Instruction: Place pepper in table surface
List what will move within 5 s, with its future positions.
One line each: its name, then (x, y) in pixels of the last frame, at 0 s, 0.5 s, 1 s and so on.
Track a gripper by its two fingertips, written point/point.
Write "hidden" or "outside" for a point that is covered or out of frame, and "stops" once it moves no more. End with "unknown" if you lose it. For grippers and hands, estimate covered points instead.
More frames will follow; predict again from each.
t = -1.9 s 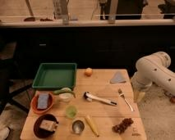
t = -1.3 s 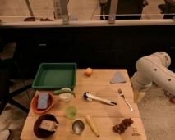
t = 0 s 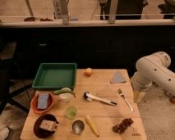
robot's right gripper: (135, 102)/(130, 82) (135, 102)/(130, 82) (119, 101)/(115, 82) (109, 101)/(106, 82) (109, 101)/(106, 82) (97, 100)/(95, 82) (82, 100)/(81, 81) (70, 99)/(69, 81) (66, 99)/(62, 81) (64, 99)/(60, 82) (63, 98)/(60, 86)

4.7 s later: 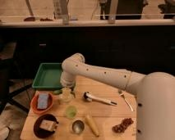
green chili pepper: (65, 92) (65, 92) (66, 93) (68, 86) (69, 78) (70, 71) (70, 70) (75, 69) (83, 70) (91, 72) (95, 74)
robot's right gripper: (64, 99)/(60, 83) (63, 96)/(61, 88) (63, 92)/(62, 91) (65, 87)/(65, 86) (67, 78)/(67, 76) (67, 69)/(67, 68) (67, 69)/(67, 68) (74, 68)/(74, 67) (80, 67)/(80, 66) (91, 70)/(91, 69) (97, 74)/(98, 73)

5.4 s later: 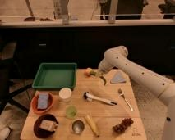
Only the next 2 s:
green chili pepper: (99, 76) (98, 76) (98, 78) (99, 79) (99, 81)
robot's right gripper: (97, 74)/(98, 73) (97, 74)/(97, 73) (97, 76)/(97, 75) (97, 78)/(97, 77) (99, 79)/(99, 79)

